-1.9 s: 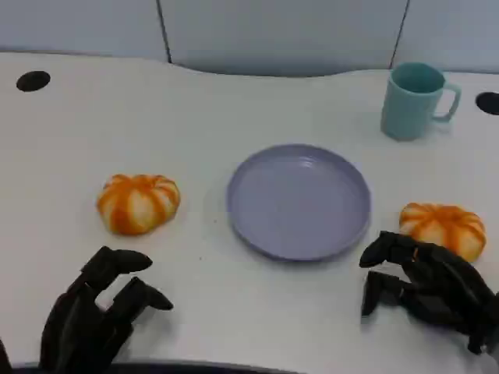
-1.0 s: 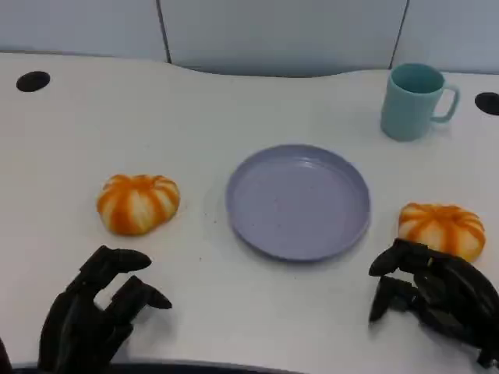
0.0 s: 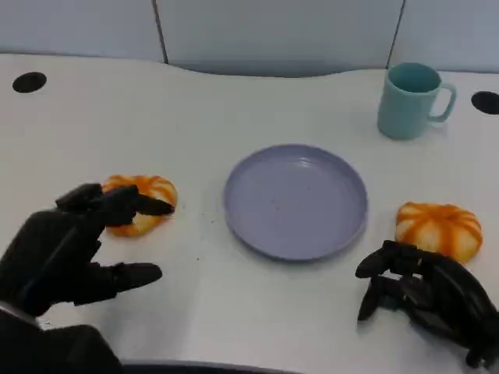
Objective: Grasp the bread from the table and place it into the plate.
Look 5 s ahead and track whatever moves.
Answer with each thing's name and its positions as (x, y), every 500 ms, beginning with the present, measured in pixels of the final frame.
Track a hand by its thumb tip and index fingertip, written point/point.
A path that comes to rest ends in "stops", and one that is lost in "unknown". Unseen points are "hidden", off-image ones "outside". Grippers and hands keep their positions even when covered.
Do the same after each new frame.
orange striped bread ring: (138, 203) (138, 203) (138, 203) (138, 203) (138, 203) (138, 206) (139, 212) (142, 204) (155, 166) (197, 149) (255, 159)
left robot hand: (160, 273)/(173, 209) (152, 255)/(158, 182) (144, 237)/(143, 154) (142, 233)/(140, 156) (145, 241)/(144, 176) (147, 248)/(145, 190) (147, 248)/(146, 199) (148, 237)/(146, 191) (155, 199)/(159, 152) (189, 185)/(202, 136) (237, 197)/(261, 148)

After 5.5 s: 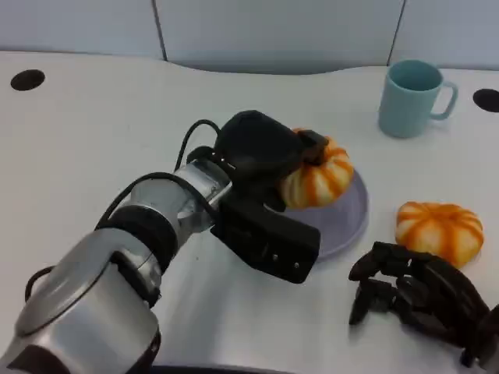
orange striped bread ring: (313, 169) (301, 183) (286, 189) (286, 184) (286, 173) (285, 162) (284, 154) (284, 158) (279, 186) (274, 213) (281, 215)
left robot hand: (285, 209)/(320, 160) (280, 217)/(309, 171) (265, 218)/(295, 184) (264, 216)/(294, 182) (264, 210)/(291, 169) (264, 205)/(287, 157) (262, 203)/(284, 147) (257, 213)/(284, 151) (264, 219)/(290, 151) (271, 224)/(296, 150) (270, 212)/(290, 139)

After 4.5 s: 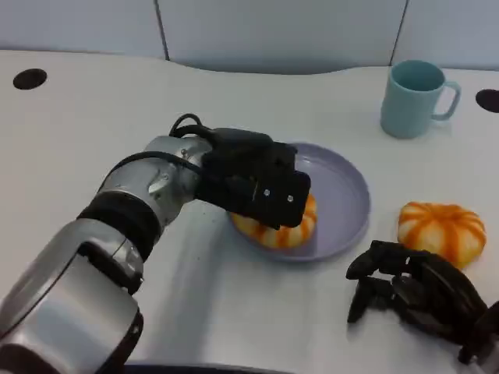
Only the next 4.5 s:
orange striped bread ring: (274, 213) (281, 215) (287, 216) stops
left robot hand: (271, 224)/(296, 150) (270, 212)/(290, 139) (268, 200)/(285, 128) (247, 201)/(256, 135) (197, 221)/(193, 171) (158, 246)/(141, 208) (160, 285)/(139, 249) (163, 325)/(137, 290) (160, 324)/(131, 283) (161, 324)/(133, 280)

